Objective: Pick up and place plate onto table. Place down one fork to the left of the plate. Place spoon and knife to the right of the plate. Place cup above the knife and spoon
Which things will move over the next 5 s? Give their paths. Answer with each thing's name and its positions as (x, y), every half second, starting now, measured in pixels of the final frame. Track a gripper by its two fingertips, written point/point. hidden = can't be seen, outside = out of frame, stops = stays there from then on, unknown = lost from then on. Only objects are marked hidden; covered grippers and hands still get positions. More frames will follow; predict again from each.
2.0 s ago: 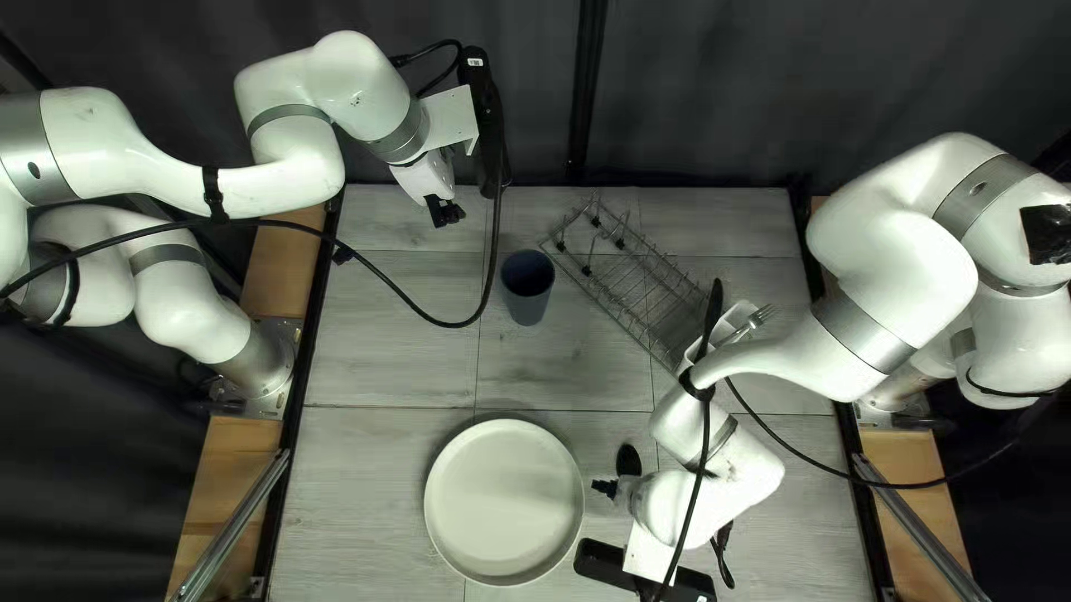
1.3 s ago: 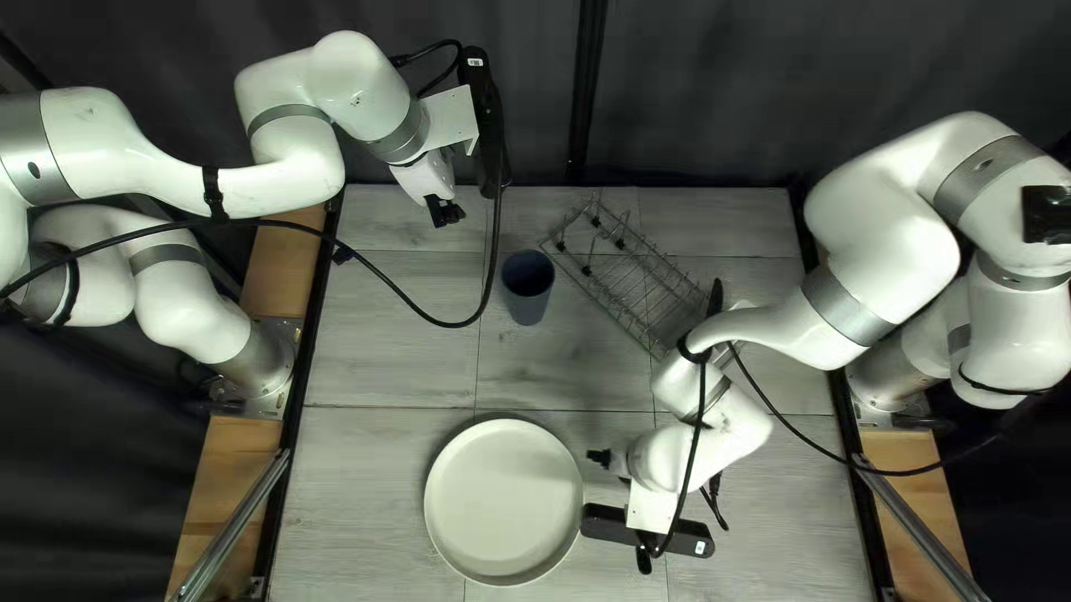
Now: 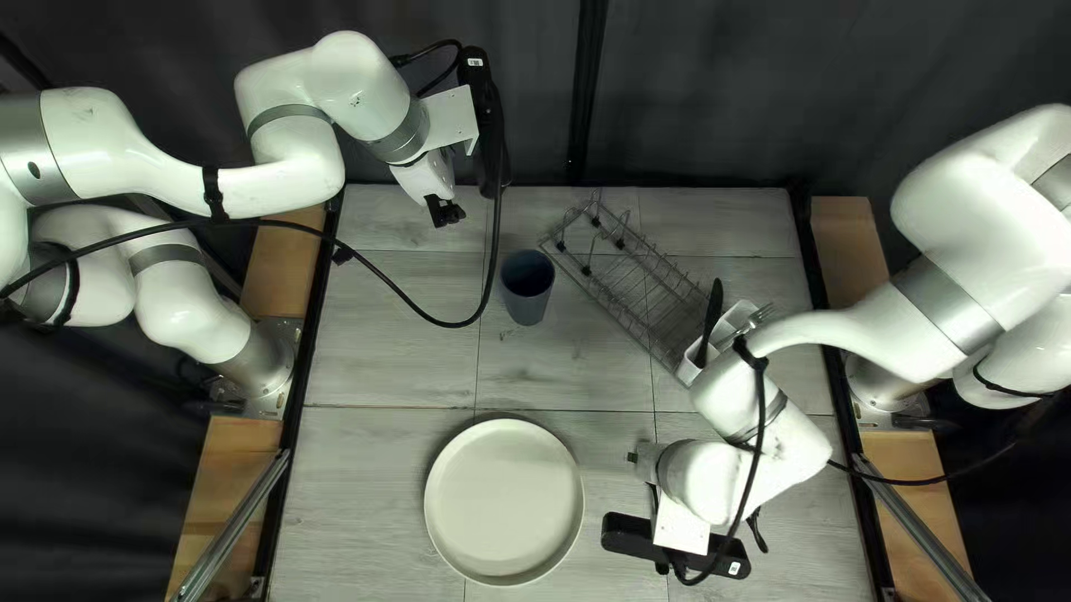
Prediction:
robot's right gripper: (693, 470)/(632, 458) (705, 507)/(645, 487) (704, 517)/(643, 505) (759, 393)/(701, 365) (766, 342)/(721, 295) (739, 316)/(732, 252) (715, 331)/(733, 272) (710, 329)/(730, 275) (714, 305)/(714, 305) (719, 302)/(719, 302) (734, 293)/(734, 293)

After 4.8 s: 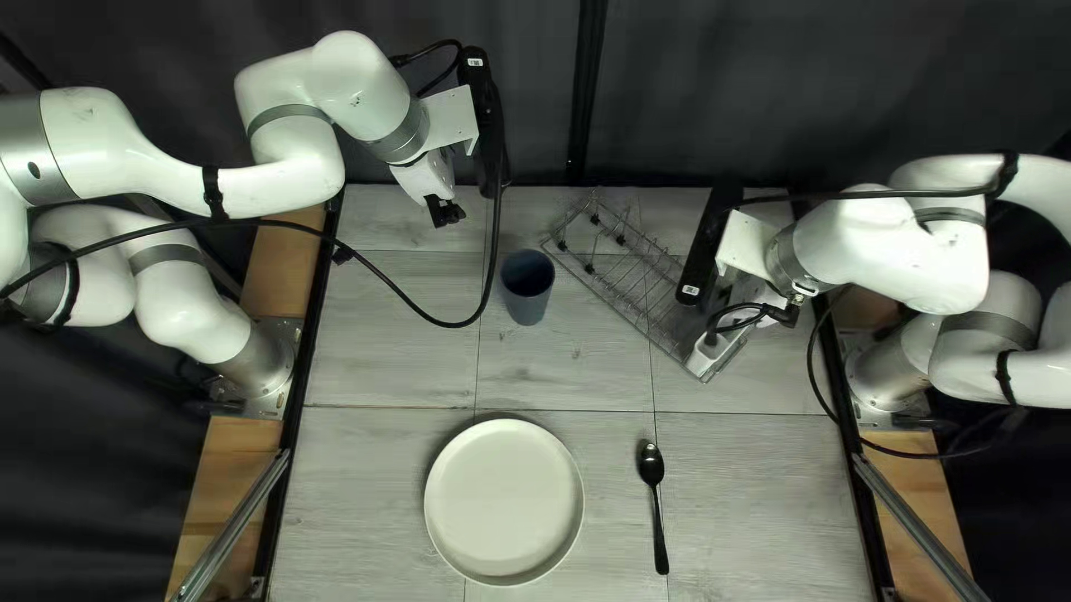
robot's right gripper: (729, 297)/(729, 297) (738, 292)/(738, 292) (736, 313)/(737, 309) (733, 335)/(748, 277) (713, 346)/(725, 286) (698, 377)/(715, 317) (689, 360)/(699, 340) (698, 346)/(698, 346) (738, 322)/(738, 322) (759, 346)/(759, 346) (757, 348)/(757, 348)

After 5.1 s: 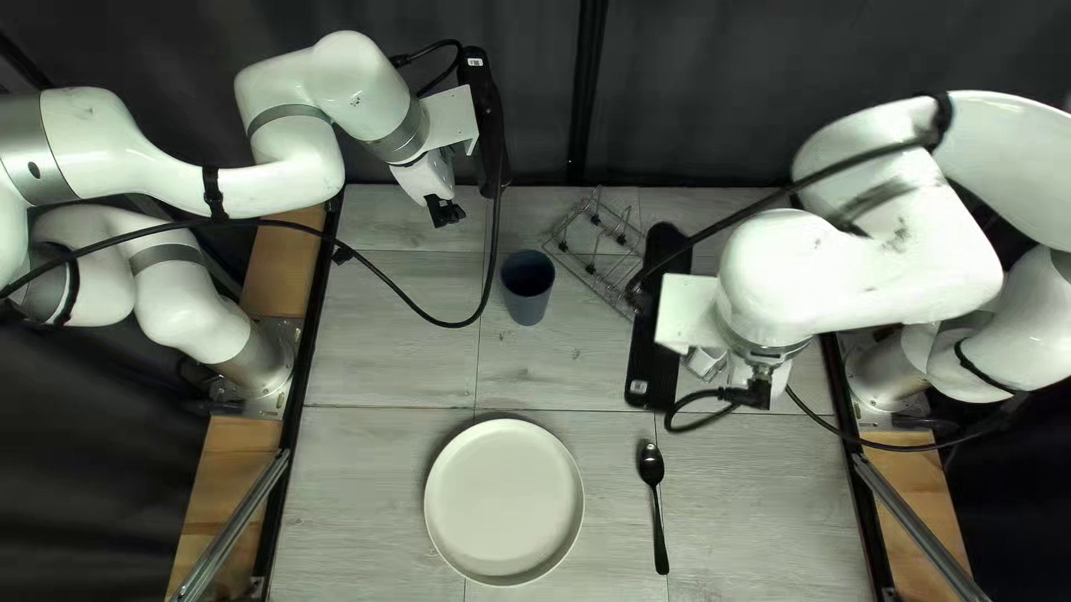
black knife: hidden (745, 448) (725, 487) (715, 470) (705, 448) (695, 405) (673, 373) (661, 363) stops
robot's left gripper: (442, 158)/(453, 216) (442, 158)/(453, 216) (442, 158)/(453, 216) (442, 158)/(453, 216) (442, 158)/(453, 216) (442, 158)/(453, 216) (446, 171)/(458, 230) (469, 215)/(481, 278) (492, 259)/(511, 324) (518, 308)/(546, 373) (551, 350)/(586, 413)
robot's right gripper: (753, 362)/(753, 362) (756, 444)/(756, 444) (732, 476)/(732, 476) (719, 488)/(719, 488) (726, 420)/(726, 420) (725, 382)/(725, 382) (710, 332)/(710, 332) stops

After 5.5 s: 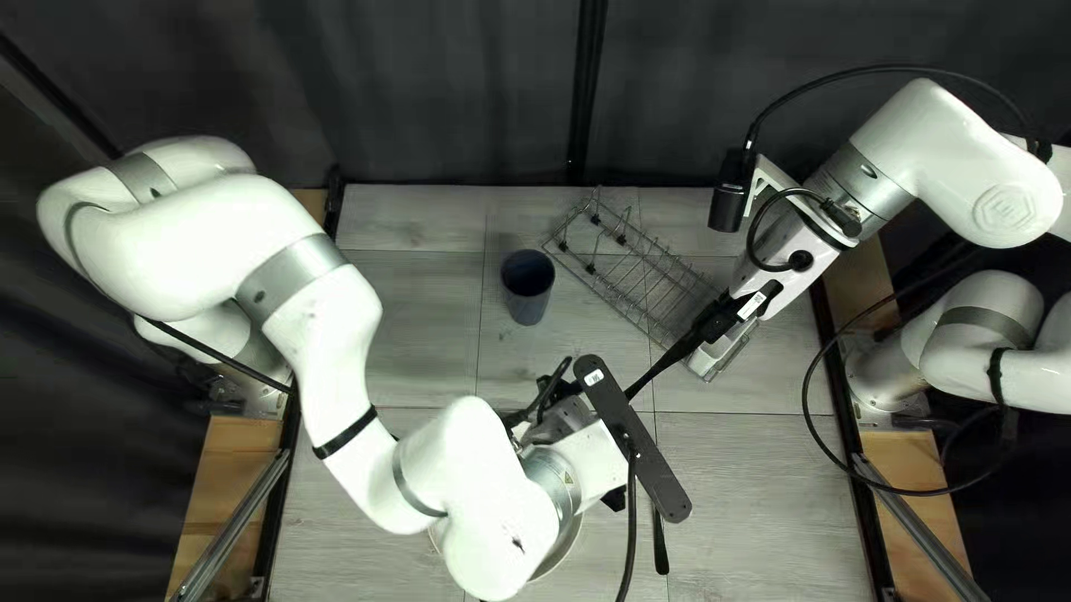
black knife: (661, 363) (661, 363) (662, 364) (664, 365) (681, 370) (618, 364) (582, 360) (582, 360) (582, 360) (586, 362) (600, 380)
robot's left gripper: (579, 382)/(617, 444) (583, 375)/(623, 433) (592, 370)/(633, 426) (623, 389)/(623, 389) (625, 393)/(625, 393) (567, 384)/(567, 384) (534, 391)/(534, 391) (534, 391)/(534, 391) (534, 391)/(534, 391) (543, 394)/(543, 394) (575, 421)/(575, 421)
robot's right gripper: (706, 328)/(706, 328) (706, 328)/(706, 328) (706, 328)/(706, 328) (706, 328)/(706, 328) (709, 340)/(716, 304) (709, 341)/(716, 304) (709, 341)/(716, 304) (709, 341)/(716, 304) (778, 316)/(780, 271) (818, 300)/(822, 247) (818, 299)/(822, 247)

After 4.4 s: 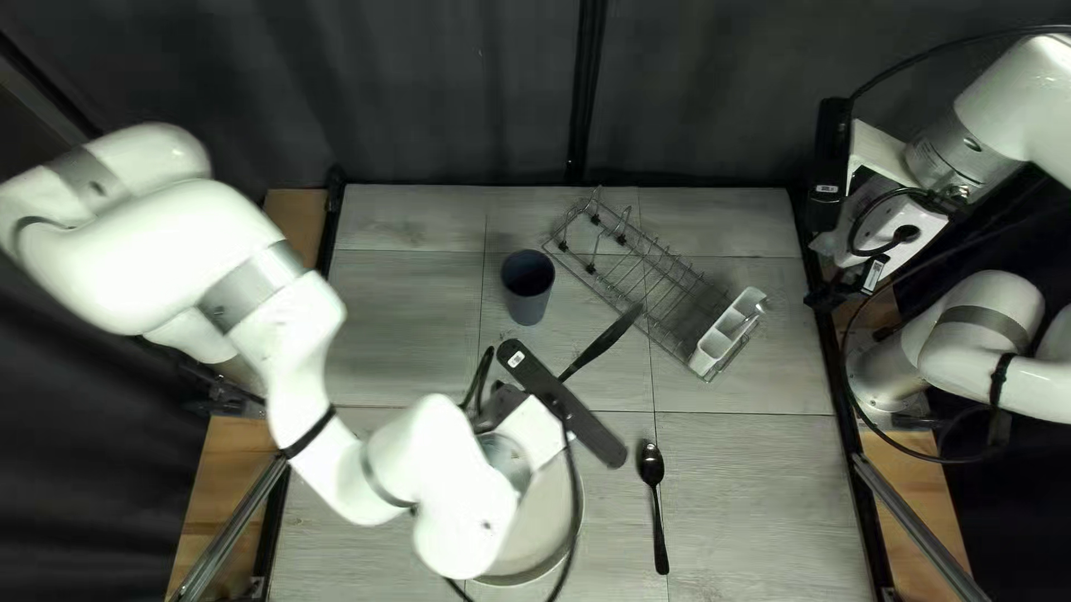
black knife: (584, 360) (598, 378) (591, 406) (594, 426) (609, 456) (614, 473) (620, 490) (620, 503) (616, 510) stops
robot's left gripper: (537, 392)/(537, 392) (574, 420)/(574, 420) (589, 458)/(589, 458) (602, 477)/(602, 477) (616, 508)/(616, 508) (622, 526)/(622, 526) (621, 547)/(621, 547) (618, 553)/(618, 553) (615, 555)/(615, 555) (590, 554)/(637, 556) (583, 545)/(644, 548)

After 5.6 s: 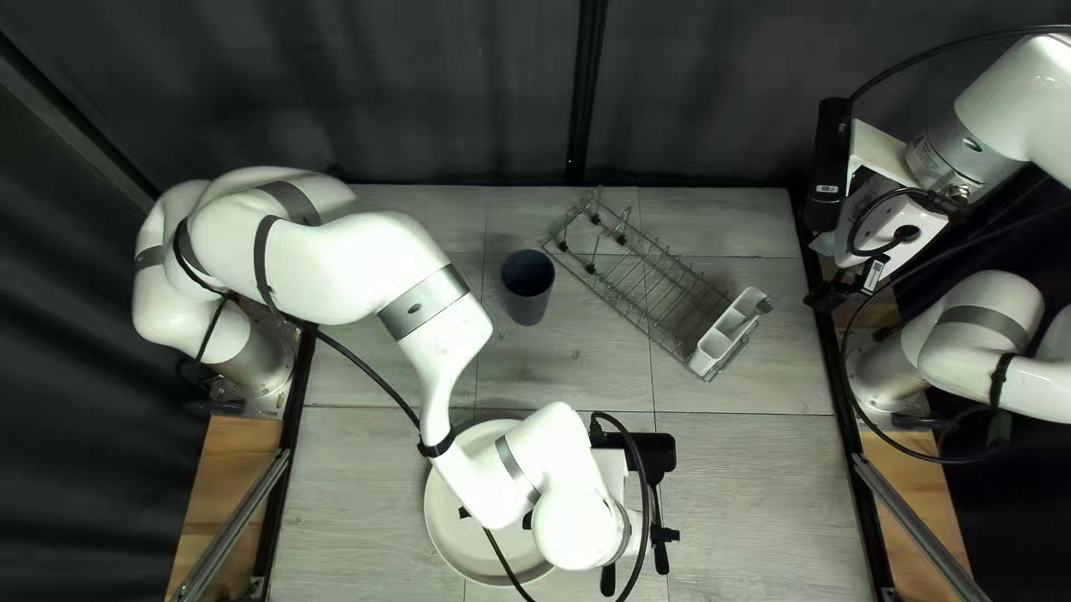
robot's left gripper: (584, 524)/(648, 528) (550, 459)/(617, 465) (493, 421)/(559, 442) (457, 386)/(522, 411) (433, 354)/(487, 397) (404, 367)/(435, 430) (395, 340)/(424, 400) (354, 313)/(370, 379) stops
robot's right gripper: (818, 299)/(822, 247) (818, 299)/(822, 247) (818, 299)/(822, 247) (818, 299)/(822, 247) (818, 299)/(822, 247) (818, 299)/(822, 247) (818, 299)/(822, 247) (818, 300)/(822, 247) (818, 300)/(822, 247) (812, 299)/(817, 246) (767, 292)/(786, 244)

